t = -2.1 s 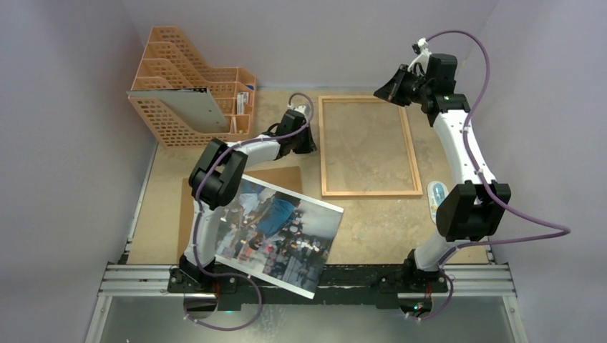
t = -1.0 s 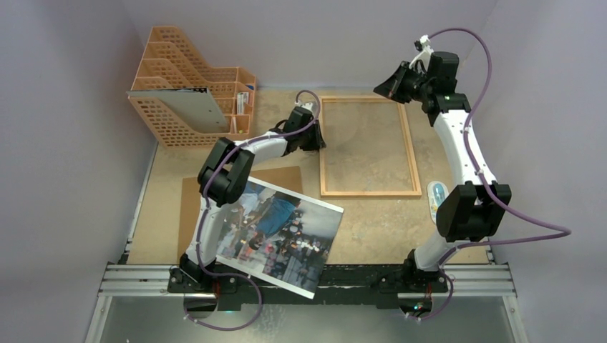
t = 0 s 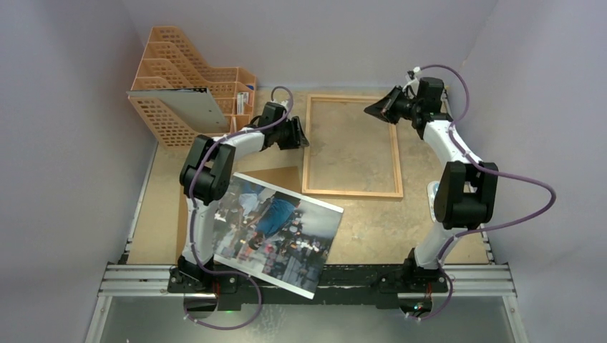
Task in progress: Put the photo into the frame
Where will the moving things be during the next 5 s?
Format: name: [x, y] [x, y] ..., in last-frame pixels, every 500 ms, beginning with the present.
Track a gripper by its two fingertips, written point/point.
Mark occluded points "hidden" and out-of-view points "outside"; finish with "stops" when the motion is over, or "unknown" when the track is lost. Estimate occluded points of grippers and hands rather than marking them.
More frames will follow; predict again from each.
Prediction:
robot's left gripper: [298, 146]/[308, 144] [293, 146]/[305, 144] [294, 146]/[306, 143] [300, 142]/[308, 140] [300, 144]/[306, 143] [303, 143]/[305, 143] [285, 141]/[287, 140] [287, 140]/[293, 139] [294, 139]/[302, 138] stops
robot's right gripper: [366, 110]/[366, 110] [375, 123]/[377, 125] [372, 136]/[373, 138] [376, 123]/[376, 123] [371, 114]/[371, 114] [362, 109]/[362, 109] [362, 132]/[362, 132] [370, 131]/[370, 131] [369, 138]/[369, 138] stops

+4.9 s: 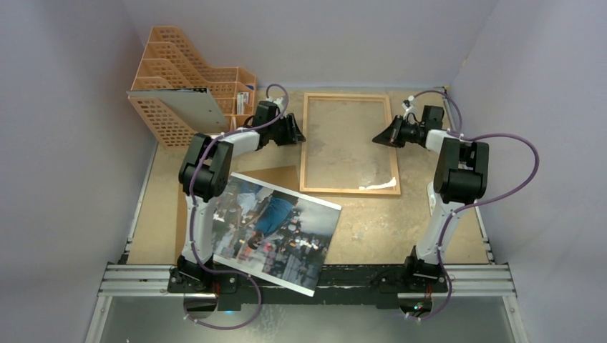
robot's right gripper: [373, 140]/[373, 140] [371, 139]/[371, 139] [371, 140]/[371, 140] [370, 141]/[372, 142] [371, 142]/[372, 143] [371, 142]/[372, 143] [370, 142]/[372, 143] [375, 135]/[380, 138] [395, 130]/[404, 135] [390, 146]/[402, 153] [387, 153]/[398, 160]

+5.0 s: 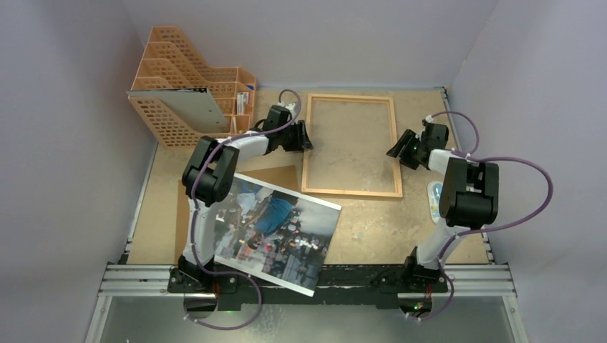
printed photo with white back: [270, 230] [270, 230] [270, 230] [270, 230] [269, 230] [267, 229] [259, 228] [250, 226] [245, 224] [249, 213] [264, 190]
robot's left gripper: [305, 149]/[313, 148] [299, 158]/[311, 156] [280, 142]/[297, 140] [267, 152]/[285, 150] [265, 155]/[283, 153] [265, 155]/[283, 154] [266, 154]/[284, 153] [253, 193]/[261, 192] [257, 196]/[261, 195] [254, 183]/[261, 180] [238, 139]/[259, 128]
robot's right gripper: [387, 153]/[398, 160] [392, 150]/[404, 158] [370, 153]/[385, 160] [345, 195]/[358, 200] [332, 210]/[344, 214] [325, 215]/[334, 216] [317, 211]/[323, 214] [306, 202]/[312, 206] [287, 202]/[292, 204] [295, 193]/[295, 193] [301, 154]/[301, 154]

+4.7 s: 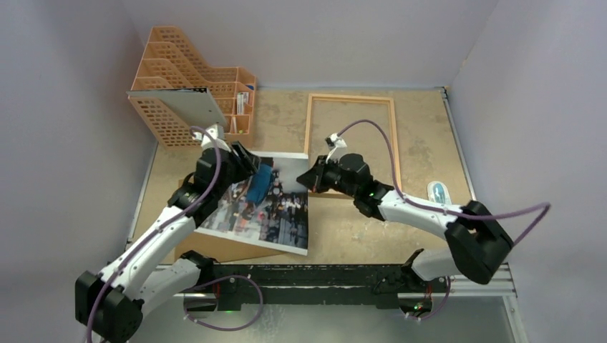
printed photo with white back: [257, 200] [270, 182] [277, 181] [280, 189] [283, 201] [287, 203] [292, 203] [287, 195] [278, 161] [303, 146] [313, 138]
robot's left gripper: [245, 163]/[259, 157] [245, 145]/[268, 132] [247, 144]/[269, 130] [253, 144]/[274, 129] [253, 159]/[270, 147] [253, 172]/[268, 149] [262, 160]/[263, 157] [263, 155]/[263, 153] [262, 132]/[263, 130] [289, 117]/[291, 117] [307, 104]/[308, 104]
robot's right gripper: [298, 178]/[298, 178] [302, 155]/[302, 155] [305, 161]/[305, 161] [301, 165]/[301, 165] [302, 168]/[302, 168] [307, 173]/[307, 173] [309, 170]/[309, 170] [302, 182]/[315, 161] [301, 196]/[306, 160] [306, 115]/[328, 111] [349, 114]/[371, 120]

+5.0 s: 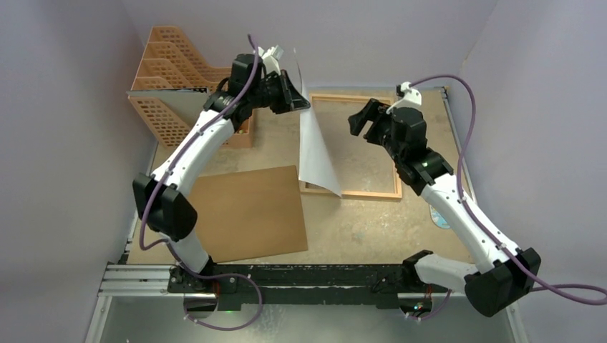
printed photo with white back: [314, 137] [337, 126] [340, 136] [346, 139] [351, 141] [353, 142] [352, 144] stops
robot's left gripper: [309, 104]/[310, 104] [335, 88]/[336, 87] [321, 109]/[322, 108] [319, 124]/[319, 123] [321, 132]/[322, 131] [321, 126]/[322, 125] [320, 132]/[324, 130] [303, 133]/[318, 129] [303, 136]/[318, 133] [307, 149]/[315, 145] [301, 161]/[310, 158]
robot's right gripper: [351, 117]/[373, 123] [375, 122]/[397, 131] [386, 128]/[406, 138] [393, 132]/[412, 145] [392, 138]/[410, 150] [395, 140]/[412, 153] [396, 144]/[413, 156] [397, 145]/[414, 157] [398, 150]/[415, 163] [388, 151]/[404, 162] [386, 156]/[402, 166]

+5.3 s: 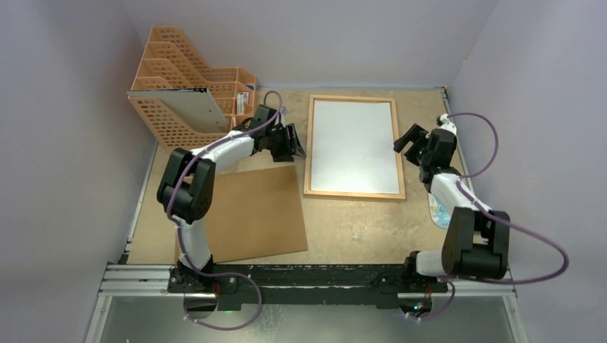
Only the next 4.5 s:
brown backing board: [240, 214] [240, 214] [240, 214] [240, 214] [240, 214] [241, 215] [245, 213] [255, 206] [264, 200] [273, 199]
robot's left gripper: [294, 159]/[305, 155] [239, 154]/[257, 148] [200, 174]/[223, 162] [171, 197]/[188, 180] [171, 196]/[185, 176] [180, 184]/[192, 167] [182, 186]/[193, 168] [182, 184]/[192, 167] [198, 178]/[207, 162] [208, 187]/[219, 170]
robot's right gripper: [396, 142]/[414, 153] [338, 153]/[355, 157] [295, 199]/[313, 201] [291, 198]/[311, 203] [292, 202]/[312, 209] [292, 205]/[310, 212] [285, 207]/[302, 210] [283, 201]/[300, 203] [300, 178]/[318, 184] [314, 163]/[334, 168]

